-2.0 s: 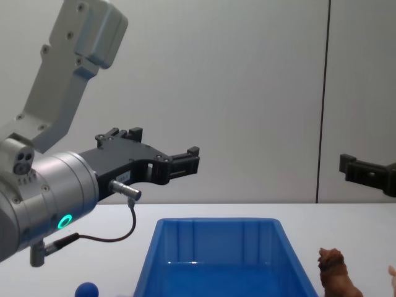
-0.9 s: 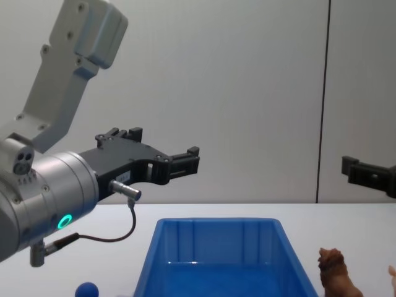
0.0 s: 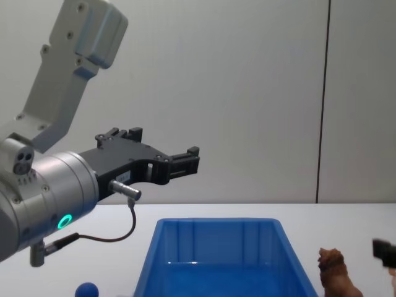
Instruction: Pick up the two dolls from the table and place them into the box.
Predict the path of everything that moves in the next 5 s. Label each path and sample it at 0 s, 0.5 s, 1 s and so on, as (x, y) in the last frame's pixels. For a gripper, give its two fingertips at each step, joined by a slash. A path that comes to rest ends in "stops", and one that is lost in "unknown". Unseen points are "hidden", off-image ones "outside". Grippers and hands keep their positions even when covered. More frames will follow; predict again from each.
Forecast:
pink toy pig: (394, 282) (394, 282) (394, 282) (389, 265) (376, 223) (362, 182) (284, 177) (243, 267) (237, 290) stops
right gripper: (378, 248)/(395, 230) (395, 296)/(395, 277) outside outside outside (355, 194)/(379, 186) (279, 191)/(302, 184) (225, 203)/(264, 193) (247, 206)/(297, 192) (301, 222)/(354, 209) (330, 268)/(383, 255)

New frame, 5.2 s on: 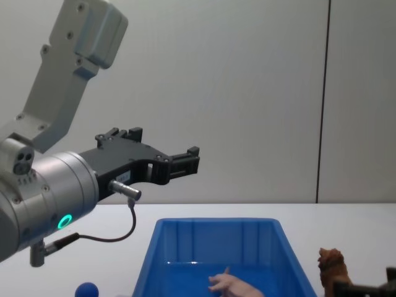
pink toy pig: (237, 290) (237, 290) (237, 290) (237, 290) (237, 290) (219, 291) (198, 293) stops
brown toy lion: (339, 281) (341, 281) (346, 273) (350, 235) (310, 182) (276, 222) (249, 281) stops
left gripper: (137, 133)/(194, 154) (137, 133)/(194, 154) (137, 133)/(194, 154) (137, 133)/(194, 154) (137, 133)/(194, 154) (137, 133)/(194, 154) (137, 133)/(194, 154) (135, 134)/(192, 155) (114, 143)/(171, 164) (63, 179)/(123, 199) (32, 218)/(93, 237)
right gripper: (338, 290)/(391, 275) (338, 296)/(377, 293) (348, 289)/(371, 284) (349, 248)/(373, 240) (310, 193)/(333, 187) (271, 196)/(303, 188) (239, 212)/(282, 202) (283, 218)/(330, 204) (315, 223)/(364, 206) (323, 224)/(372, 206) (325, 224)/(374, 207)

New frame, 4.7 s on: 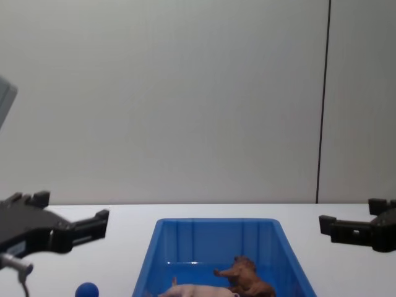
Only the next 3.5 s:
blue round-headed toy: (87, 295) (87, 295) (87, 295) (88, 295) (96, 288) (107, 252) (143, 239) (174, 271)
left gripper: (43, 198)/(104, 217) (25, 231)/(85, 250) (7, 263)/(66, 282) (18, 296)/(72, 296) (82, 289)/(111, 290) (94, 249)/(122, 257) (125, 195)/(162, 212) (158, 166)/(209, 191)

